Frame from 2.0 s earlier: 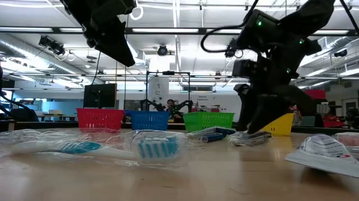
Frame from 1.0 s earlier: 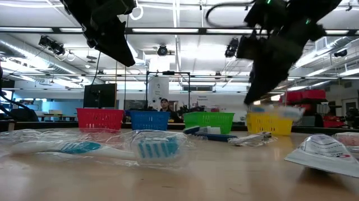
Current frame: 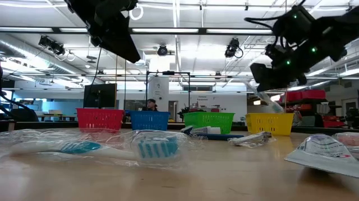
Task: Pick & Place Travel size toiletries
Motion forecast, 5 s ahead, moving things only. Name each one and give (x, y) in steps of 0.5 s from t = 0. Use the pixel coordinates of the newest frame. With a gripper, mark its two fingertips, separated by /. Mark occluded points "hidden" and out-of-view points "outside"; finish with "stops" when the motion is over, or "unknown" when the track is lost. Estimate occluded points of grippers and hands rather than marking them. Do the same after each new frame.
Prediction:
wrapped blue and white toothbrush: (264, 97) (266, 109) (268, 118) (267, 119) (268, 124) stops
robot's left gripper: (136, 61)/(140, 60) (140, 59)/(143, 57) (140, 59)/(143, 57) (140, 59)/(143, 57) (139, 60)/(142, 57) (142, 66)/(145, 63) (107, 83)/(101, 76) outside outside outside outside
robot's right gripper: (258, 90)/(258, 90) (262, 110)/(262, 110) (258, 113)/(260, 113) (241, 100)/(244, 100) (224, 77)/(224, 80) (239, 74)/(236, 78) (243, 79)/(240, 83) (245, 84)/(243, 87) stops

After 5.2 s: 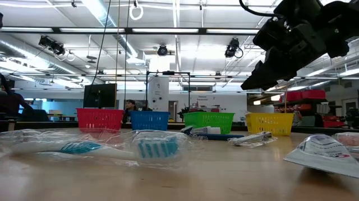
wrapped teal and white toothbrush: (98, 149) (128, 147) (142, 147) stops
white toothpaste tube: hidden (31, 138) (65, 108) (119, 57) (112, 84) (110, 111) (108, 124) hidden hidden hidden hidden
robot's left gripper: outside outside (31, 109)/(21, 110) (98, 58)/(97, 59) (96, 82)/(98, 84) (91, 111)/(94, 114) (94, 112)/(100, 117) (114, 78)/(116, 82) (98, 33)/(96, 27) (63, 105)/(60, 99) (24, 141)/(13, 139)
robot's right gripper: (245, 84)/(243, 87) (245, 84)/(242, 87) (244, 84)/(242, 87) (243, 84)/(241, 87) (243, 84)/(241, 87) (243, 84)/(241, 87) (241, 86)/(239, 88) (238, 84)/(237, 87) (236, 80)/(235, 85) (239, 75)/(237, 81) (239, 76)/(237, 82)

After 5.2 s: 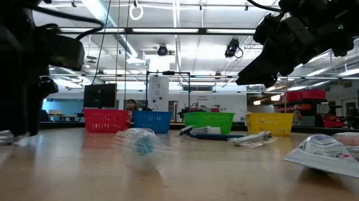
clear packet of cotton swabs: (9, 137) (24, 133) (39, 128) (86, 114) (148, 99) (153, 104) (149, 110) (150, 110) (150, 116) hidden hidden
robot's left gripper: (28, 136)/(16, 135) (1, 144)/outside (3, 149)/outside (116, 102)/(119, 102) (172, 88)/(175, 88) (160, 101)/(162, 101) (157, 106)/(158, 106) (158, 105)/(160, 105) (162, 115)/(163, 116) (154, 121)/(157, 122) (158, 117)/(163, 117)
robot's right gripper: (239, 76)/(237, 82) (240, 77)/(237, 83) (240, 77)/(237, 83) (239, 76)/(237, 82) (239, 76)/(237, 82) (239, 76)/(237, 82) (234, 73)/(232, 79) (230, 63)/(228, 70) (223, 47)/(222, 55) (225, 54)/(224, 61) (228, 63)/(227, 69)

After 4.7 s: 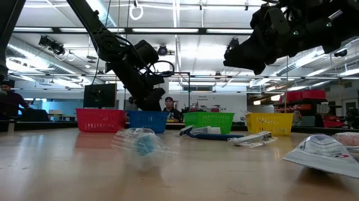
blue disposable razor: (211, 136) (211, 136) (211, 136) (212, 135) (213, 135) (212, 131) (209, 123) (206, 119) (208, 127) hidden hidden
robot's left gripper: (158, 117)/(162, 118) (168, 108)/(173, 108) (178, 77)/(182, 75) (183, 67)/(185, 65) (179, 59)/(180, 57) stops
robot's right gripper: (225, 57)/(224, 64) (228, 69)/(226, 75) (225, 97)/(224, 101) (218, 113)/(217, 116) (217, 141)/(219, 141) (211, 112)/(211, 112) (208, 89)/(208, 89) (206, 114)/(207, 114) (201, 110)/(204, 111) (218, 92)/(219, 95) (291, 125)/(293, 126)

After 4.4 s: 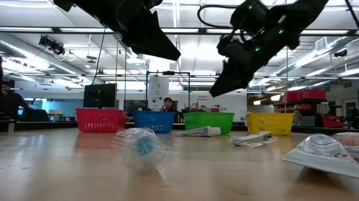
wrapped pink toothbrush: (352, 140) (352, 140) (352, 140) (353, 140) (354, 140) (355, 140) (354, 140) (331, 121) (283, 93) (262, 96) (263, 115)
robot's right gripper: (211, 93)/(212, 95) (277, 120)/(279, 122) (332, 131)/(337, 130) (354, 132)/outside (340, 113)/(348, 115) outside outside outside (259, 71)/(260, 72) (252, 98)/(253, 98) (255, 115)/(257, 115)

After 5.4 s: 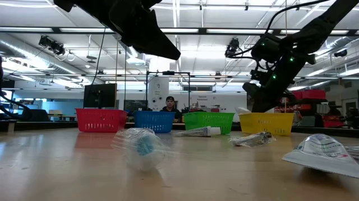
white toothpaste tube: (200, 131) (200, 131) (200, 131) (200, 131) (200, 131) (200, 131) (200, 131) (200, 129) (202, 119) (205, 109) (206, 101)
robot's left gripper: (179, 57)/(180, 55) (178, 58)/(180, 56) (176, 57)/(177, 53) (175, 55)/(178, 51) (177, 58)/(180, 55) (183, 77)/(185, 75) (185, 90)/(187, 90) (186, 90)/(188, 90) (186, 90)/(188, 90) (176, 101)/(183, 94) (177, 100)/(187, 90)
robot's right gripper: (253, 114)/(257, 114) (230, 84)/(233, 87) (265, 39)/(258, 46) (253, 52)/(245, 58) (243, 93)/(237, 96) (228, 101)/(226, 102) (216, 110)/(215, 110) (213, 135)/(214, 133) (212, 136)/(212, 135) (216, 113)/(215, 113) (226, 101)/(225, 98)

